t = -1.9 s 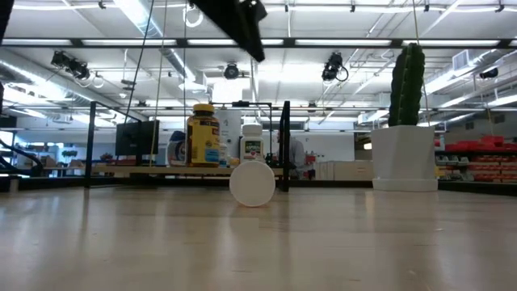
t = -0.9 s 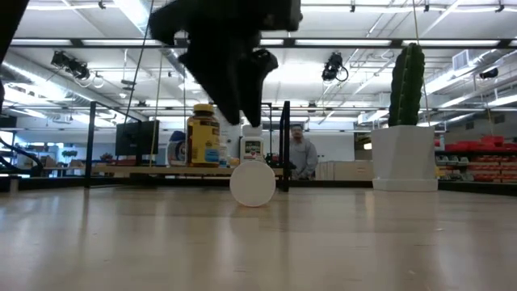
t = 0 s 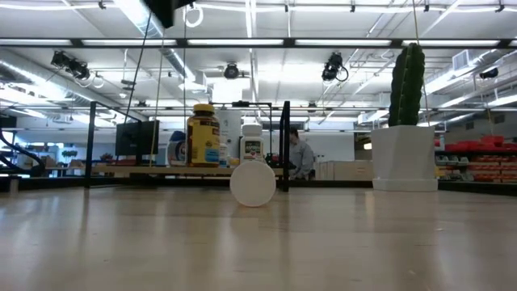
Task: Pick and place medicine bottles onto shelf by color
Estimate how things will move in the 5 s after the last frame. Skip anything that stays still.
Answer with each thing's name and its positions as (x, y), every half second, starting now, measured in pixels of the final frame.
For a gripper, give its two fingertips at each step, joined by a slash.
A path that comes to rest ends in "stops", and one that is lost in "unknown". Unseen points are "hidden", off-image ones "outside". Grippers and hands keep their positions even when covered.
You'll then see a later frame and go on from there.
robot's left gripper: (168, 24)/outside (114, 7)/outside outside outside outside outside outside outside outside outside outside
robot's right gripper: outside outside (489, 14)/outside outside outside outside outside outside outside outside (338, 66)/(380, 93)

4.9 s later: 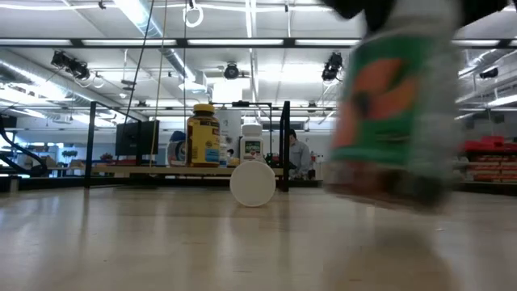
clear bottle with green label: (397, 102) (322, 138) (280, 153) (263, 155) (263, 158) (263, 158) (263, 158) (263, 158) (262, 155) (261, 151) (221, 129)
robot's left gripper: outside outside (141, 11)/outside (174, 33)/(187, 7) (181, 27)/outside (212, 52)/(225, 29) (246, 108)/(269, 88) (258, 135)/(282, 123) (265, 137)/(287, 127) (265, 135)/(281, 127) (241, 89)/(253, 80)
robot's right gripper: (375, 45)/(424, 78) (313, 115)/(339, 125) (269, 123)/(286, 132) (270, 125)/(282, 133) (268, 114)/(285, 130) (293, 21)/(310, 47) outside/(333, 22) (336, 10)/(347, 31) stops

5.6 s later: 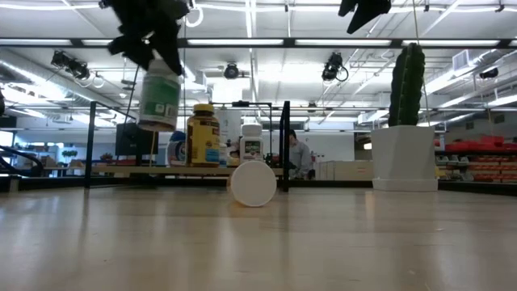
clear bottle with green label: (160, 96) (161, 127) (161, 137) (162, 140) stops
robot's left gripper: (166, 80)/(181, 73) (156, 109)/(175, 106) (152, 118)/(172, 116) (160, 126)/(181, 124) (160, 124)/(182, 122) (177, 87)/(197, 85) (205, 55)/(219, 36) (233, 23)/outside (237, 41)/(226, 14) (233, 43)/(225, 10) (217, 31)/outside
robot's right gripper: (341, 17)/(349, 33) (337, 20)/(349, 34) (337, 28)/(350, 39) (338, 30)/(351, 41) (339, 31)/(353, 42) (339, 30)/(353, 41) (379, 13)/(388, 34) outside/(445, 18) outside outside outside

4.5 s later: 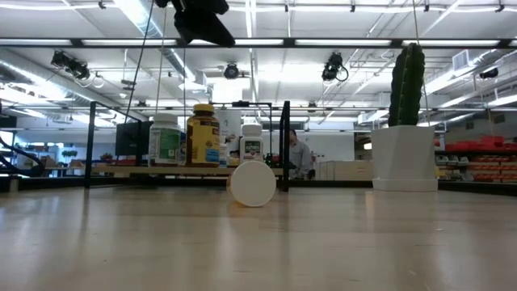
white bottle with blue label: hidden hidden hidden hidden hidden (402, 138) (365, 140) (325, 155) (308, 168) stops
robot's left gripper: (233, 43)/(225, 10) (217, 31)/outside (215, 33)/outside (215, 37)/outside (210, 57)/(207, 31) (208, 56)/(209, 31) (201, 45)/(206, 21) (187, 49)/(193, 24) (185, 41)/(191, 12) (194, 33)/(202, 0) (223, 33)/(233, 5)
robot's right gripper: outside outside outside outside outside (444, 123)/(466, 129) (370, 131)/(386, 138) (322, 139)/(336, 144) (304, 153)/(319, 157) (300, 138)/(323, 147) (319, 48)/(340, 67)

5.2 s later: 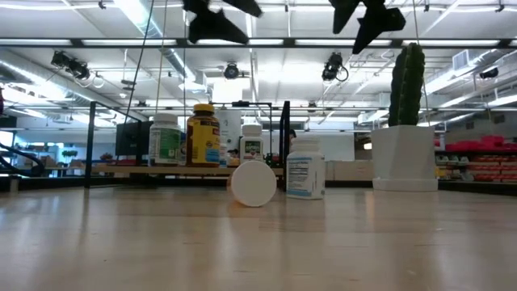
white bottle with blue label: (305, 169) (305, 169) (305, 169) (305, 169) (305, 169) (306, 169) (307, 169) (309, 167) (286, 142) (196, 109) (147, 115)
robot's left gripper: (248, 41)/(259, 15) (281, 82)/(297, 66) (298, 126)/(325, 112) (300, 146)/(329, 135) (303, 146)/(325, 139) (300, 160)/(320, 157) (303, 155)/(324, 150) (306, 154)/(322, 149) (297, 122)/(311, 115) (205, 100)/(217, 96) (133, 95)/(150, 97)
robot's right gripper: (336, 36)/(355, 55) (339, 35)/(355, 53) (344, 25)/(355, 46) (353, 27)/(361, 48) (359, 24)/(367, 46) (363, 23)/(371, 45) (367, 20)/(375, 43) (366, 20)/(374, 43) (368, 21)/(375, 43) (356, 29)/(362, 45) (351, 27)/(357, 43)

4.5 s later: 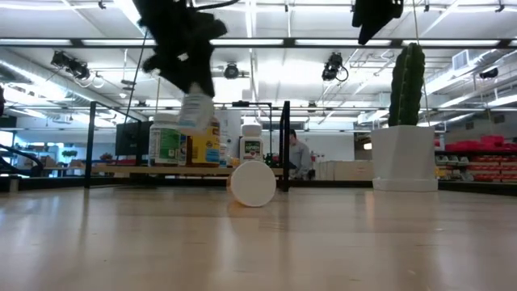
white bottle with blue label: (196, 109) (147, 115) (111, 120) (119, 123) (122, 134) (121, 140) (124, 141) (127, 141) (129, 146) stops
robot's left gripper: (205, 100)/(217, 96) (133, 95)/(150, 97) (110, 108)/(127, 106) (124, 113)/(141, 111) (120, 123)/(137, 125) (117, 128)/(136, 130) (120, 128)/(139, 130) (121, 128)/(142, 129) (120, 130)/(143, 131) (133, 100)/(153, 104) (139, 80)/(148, 79)
robot's right gripper: (356, 29)/(362, 45) (351, 27)/(357, 43) (345, 31)/(353, 45) (337, 36)/(349, 49) (340, 35)/(351, 49) (347, 37)/(357, 51) (348, 37)/(357, 51) (348, 37)/(357, 51) (348, 37)/(357, 51) (347, 38)/(357, 51) (343, 37)/(352, 50)

